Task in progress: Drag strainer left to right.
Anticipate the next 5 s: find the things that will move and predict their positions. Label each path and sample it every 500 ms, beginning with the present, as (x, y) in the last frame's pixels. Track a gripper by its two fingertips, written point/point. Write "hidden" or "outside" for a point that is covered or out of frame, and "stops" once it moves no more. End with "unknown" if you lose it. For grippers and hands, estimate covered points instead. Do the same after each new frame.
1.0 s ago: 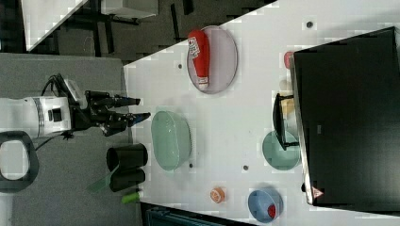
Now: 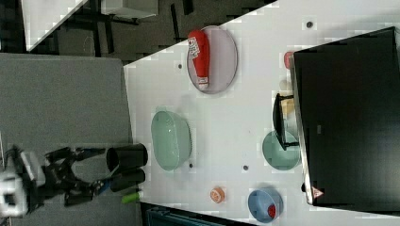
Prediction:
green oval strainer: (171, 140) (171, 140) (171, 140) (172, 139) (174, 139) (176, 138) (180, 137) (197, 135) (214, 133) (226, 132) (231, 131)
black robot gripper: (105, 150)/(112, 180) (123, 149)/(128, 175) (141, 147)/(144, 169) (154, 138)/(157, 162) (166, 130)/(170, 154) (178, 123)/(183, 147) (185, 126)/(188, 152) (204, 122)/(207, 150) (224, 119)/(226, 149) (238, 116)/(240, 147) (245, 115)/(248, 145)

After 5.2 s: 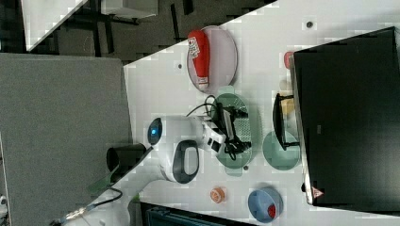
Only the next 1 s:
black robot gripper: (248, 115)/(251, 144) (209, 116)/(218, 144) (179, 117)/(193, 143)

